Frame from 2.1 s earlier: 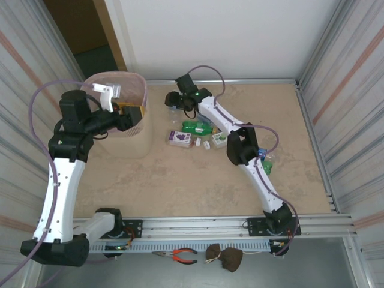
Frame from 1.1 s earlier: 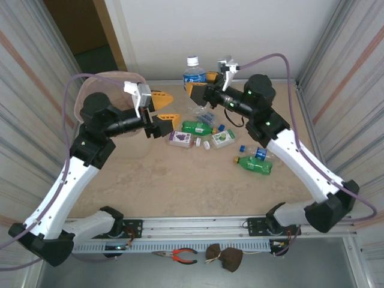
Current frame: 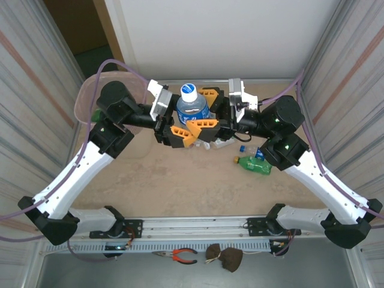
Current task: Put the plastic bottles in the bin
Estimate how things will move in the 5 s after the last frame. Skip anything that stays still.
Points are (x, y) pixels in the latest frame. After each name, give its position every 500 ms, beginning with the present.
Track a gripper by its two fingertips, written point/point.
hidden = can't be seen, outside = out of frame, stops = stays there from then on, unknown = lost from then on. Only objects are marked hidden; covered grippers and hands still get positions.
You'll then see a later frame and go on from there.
clear water bottle with blue label and white cap: (193, 114) (191, 112) (172, 93) (129, 81) (118, 98) (115, 106) (116, 108) (120, 107) stops
robot's left gripper: (204, 115)/(198, 137) (204, 118)/(200, 136) (178, 93)/(184, 106) (123, 88)/(135, 91) (109, 106)/(121, 108) (100, 116)/(113, 119) (102, 117)/(119, 121) (105, 109)/(124, 112) (106, 95)/(124, 97) (111, 96)/(119, 97) (105, 104)/(108, 104)
robot's right gripper: (189, 120)/(191, 99) (189, 127)/(193, 97) (209, 124)/(221, 96) (210, 119)/(226, 97) (208, 119)/(225, 98) (206, 119)/(223, 98) (206, 119)/(222, 98) (209, 118)/(227, 98) (236, 99)/(256, 97) (245, 114)/(262, 119) (244, 115)/(260, 119)

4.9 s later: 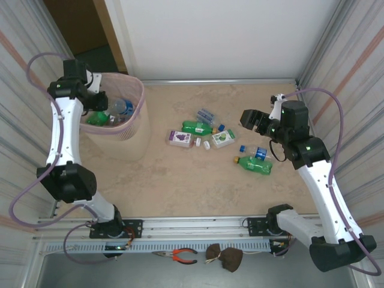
clear water bottle with blue label and white cap: (122, 107) (125, 109) (128, 112) (129, 112) (130, 112) (130, 112) hidden hidden hidden hidden hidden
green bottle with orange cap: (254, 164) (254, 164) (254, 164) (254, 164) (254, 164) (254, 164) (254, 164) (254, 164) (253, 164) (250, 162) (235, 149)
robot's left gripper: (101, 104)/(105, 105) (124, 101)/(127, 101) (132, 107)/(134, 107) (129, 101)/(132, 101) (124, 91)/(128, 91) (131, 100)/(136, 100) (133, 103)/(138, 104) (134, 103)/(139, 104) (134, 103)/(139, 103) (135, 98)/(141, 99) (158, 93)/(166, 100)
robot's right gripper: (244, 115)/(260, 119) (245, 115)/(261, 119) (244, 115)/(260, 120) (245, 119)/(261, 123) (246, 129)/(264, 133) (230, 156)/(244, 152) (233, 164)/(241, 153) (234, 166)/(240, 157) (234, 165)/(238, 159) (231, 160)/(234, 155) (218, 135)/(223, 131)

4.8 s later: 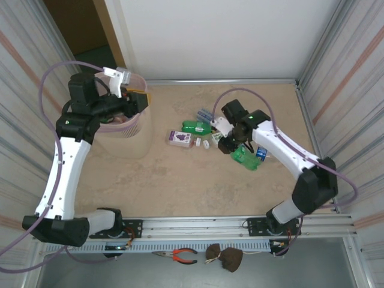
green bottle with orange cap: (244, 156) (222, 138) (210, 121) (210, 118) (208, 116) (189, 97) (138, 89) (110, 94) (109, 101) stops
robot's left gripper: (144, 93)/(151, 96) (178, 97)/(185, 114) (206, 113)/(206, 135) (212, 116)/(213, 135) (211, 118)/(212, 132) (188, 100)/(193, 112) (124, 91)/(136, 96) (103, 102)/(115, 105) (95, 105)/(113, 108) (94, 98)/(109, 100) (105, 104)/(109, 104)
robot's right gripper: (223, 148)/(228, 143) (213, 120)/(217, 116) (213, 104)/(216, 99) (213, 99)/(215, 94) (212, 101)/(216, 93) (219, 107)/(228, 95) stops

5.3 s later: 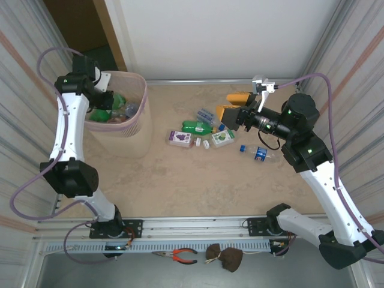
clear water bottle with blue label and white cap: (130, 111) (132, 109) (133, 106) (135, 104) (136, 104) hidden hidden (140, 105) (140, 105) hidden hidden
green bottle with orange cap: (112, 101) (116, 99) (119, 98) stops
pink plastic bin: (115, 113) (116, 112) (118, 110) (120, 109) stops
robot's left gripper: (107, 103)/(109, 104) (104, 86)/(106, 86) (110, 85)/(113, 85) (113, 91)/(117, 91) (123, 85)/(126, 86) (138, 102)/(141, 103) (149, 98)/(151, 99) (147, 94)/(151, 94) (145, 87)/(152, 89) (146, 97)/(153, 99) (149, 99)/(156, 101)
robot's right gripper: (218, 107)/(228, 97) (219, 107)/(229, 98) (219, 107)/(229, 98) (219, 107)/(231, 98) (220, 107)/(232, 100) (220, 108)/(232, 100) (221, 109)/(233, 102) (222, 112)/(237, 109) (232, 126)/(248, 125) (243, 152)/(253, 143) (238, 153)/(245, 143)

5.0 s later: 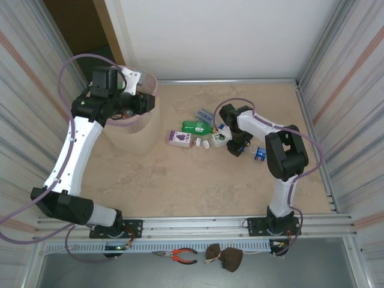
clear Pepsi bottle with blue cap: (260, 154) (260, 154) (259, 154) (256, 151) (230, 133) (210, 121) (208, 118) (192, 110) (168, 98) (143, 86) (128, 93)
robot's left gripper: (149, 99)/(156, 101) (149, 98)/(156, 100) (149, 97)/(156, 99) (148, 95)/(156, 98) (163, 91)/(174, 102) (193, 102)/(198, 122) (211, 114)/(212, 130) (212, 117)/(212, 128) (189, 95)/(194, 102) (143, 83)/(151, 83) (114, 92)/(123, 89)
robot's right gripper: (238, 153)/(245, 143) (239, 153)/(244, 145) (240, 153)/(243, 148) (236, 144)/(240, 140) (220, 119)/(225, 115) (214, 98)/(217, 94) (211, 99)/(212, 94) (210, 102)/(212, 94) (214, 108)/(223, 94) (215, 108)/(226, 96) (215, 109)/(226, 97)

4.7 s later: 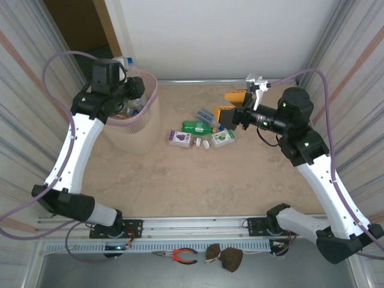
clear Pepsi bottle with blue cap: (135, 85) (123, 99) (115, 108) (118, 108) (121, 108) stops
robot's left gripper: (132, 86)/(140, 84) (107, 100)/(115, 96) (99, 108)/(112, 102) (101, 100)/(114, 94) (112, 98)/(115, 97) (124, 92)/(129, 89) (113, 96)/(116, 95) (119, 91)/(124, 90) (127, 93)/(133, 92) (132, 91)/(138, 90) (136, 92)/(142, 91)
robot's right gripper: (215, 108)/(226, 96) (215, 108)/(226, 97) (216, 109)/(227, 97) (218, 108)/(229, 96) (218, 109)/(229, 97) (218, 110)/(229, 99) (217, 110)/(229, 99) (218, 119)/(233, 113) (211, 123)/(223, 117) (200, 113)/(210, 105) (192, 114)/(201, 105)

